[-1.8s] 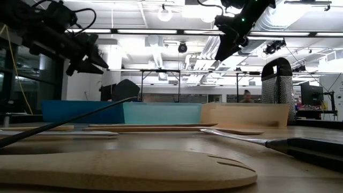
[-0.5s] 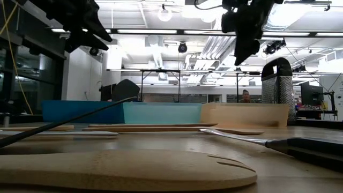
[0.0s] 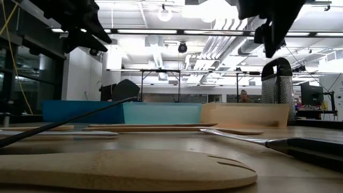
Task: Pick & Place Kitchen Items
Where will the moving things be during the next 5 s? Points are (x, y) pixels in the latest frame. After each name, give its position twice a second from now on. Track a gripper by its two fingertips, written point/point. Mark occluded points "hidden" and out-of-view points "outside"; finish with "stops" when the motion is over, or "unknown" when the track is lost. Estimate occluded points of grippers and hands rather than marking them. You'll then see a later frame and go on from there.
black-handled knife: hidden hidden hidden hidden hidden hidden hidden hidden hidden (315, 95) (265, 61)
robot's left gripper: (108, 47)/(112, 39) (108, 47)/(111, 39) (106, 45)/(108, 36) (102, 49)/(104, 41) (101, 51)/(102, 43) (99, 52)/(101, 45) stops
robot's right gripper: (277, 45)/(271, 57) (313, 30)/(309, 46) outside outside outside outside outside outside outside outside (262, 60)/(265, 61)

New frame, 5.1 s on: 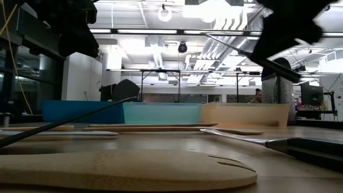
black-handled knife: (254, 58) (241, 70) (241, 83) (244, 97) (245, 111) (245, 121) stops
robot's left gripper: (98, 52)/(99, 43) (98, 53)/(100, 44) (100, 53)/(102, 45) (100, 54)/(104, 47) (101, 54)/(104, 47) (101, 54)/(104, 47) (101, 55)/(104, 47) (98, 57)/(102, 50) (97, 58)/(99, 52) (89, 64)/(91, 59) (84, 67)/(86, 63)
robot's right gripper: (252, 59)/(255, 60) (243, 72)/(244, 71) (250, 85)/(250, 83) (250, 96)/(250, 95) (249, 109)/(249, 108) (249, 119)/(249, 118) (249, 119)/(249, 114) (240, 93)/(246, 93) (227, 61)/(235, 72) (228, 43)/(239, 59) (242, 10)/(257, 33)

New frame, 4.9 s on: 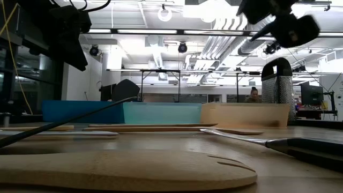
robot's left gripper: (85, 66)/(87, 61) (81, 69)/(83, 64) (81, 69)/(82, 64) (74, 73)/(75, 69) (69, 75)/(69, 71) (68, 75)/(68, 71) stops
robot's right gripper: (239, 19)/(253, 40) outside/(266, 12) outside outside outside (243, 49)/(267, 64) (289, 96)/(312, 99) (275, 109)/(298, 112) (287, 114)/(312, 116) (283, 122)/(328, 127) (299, 160)/(341, 158)

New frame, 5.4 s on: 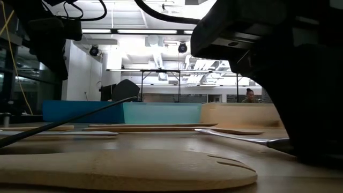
black-handled metal fork: (282, 145) (285, 145) (252, 69) (212, 47) (205, 64) (228, 73) (240, 80) (241, 89) (241, 100) (241, 107) (242, 113)
robot's left gripper: (67, 76)/(67, 73) (67, 76)/(67, 73) (67, 76)/(67, 73) (69, 75)/(71, 72) stops
robot's right gripper: (326, 178)/outside (316, 157)/(329, 157) (241, 72)/(249, 74) (216, 51)/(219, 51) (216, 67)/(218, 66) (226, 76)/(227, 75) (249, 78)/(249, 78) (249, 87)/(249, 87) (249, 100)/(249, 99) (252, 109)/(252, 108) (251, 115)/(252, 113)

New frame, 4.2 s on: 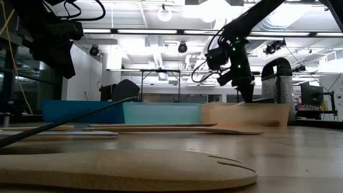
black-handled metal fork: (241, 104) (242, 110) (242, 116) (242, 120) stops
robot's left gripper: (71, 75)/(75, 72) (71, 75)/(75, 72) (70, 75)/(73, 72) (69, 76)/(72, 72) (77, 72)/(78, 69) (82, 87)/(82, 82) (6, 90)/(3, 83) outside outside outside outside
robot's right gripper: (251, 104)/(252, 103) (251, 111)/(251, 110) (251, 115)/(252, 114) (251, 115)/(254, 112) (240, 93)/(245, 93) (237, 76)/(243, 78) (237, 73)/(242, 75) (240, 71)/(243, 74) (235, 25)/(233, 36) (252, 30)/(246, 43) (250, 31)/(245, 43)

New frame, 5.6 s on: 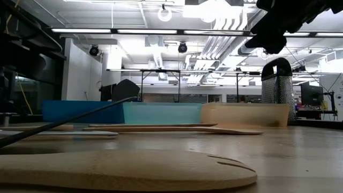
wooden spoon: (29, 128) (30, 127) (31, 127) (39, 107) (48, 88) (70, 75) (113, 71) (155, 68) (163, 81) (163, 93) (163, 103)
robot's left gripper: outside outside outside outside outside (75, 67)/(73, 66) (151, 46)/(152, 46) (165, 59)/(166, 59) (164, 82)/(165, 83) (161, 95)/(163, 95) (162, 106)/(164, 107)
robot's right gripper: (252, 34)/(247, 46) (251, 35)/(246, 47) (250, 37)/(246, 48) (250, 37)/(246, 48) (253, 38)/(248, 50) (253, 39)/(249, 51) (245, 44)/(245, 53) (241, 46)/(243, 54) (239, 47)/(243, 54) (238, 48)/(244, 54) (237, 51)/(244, 57)

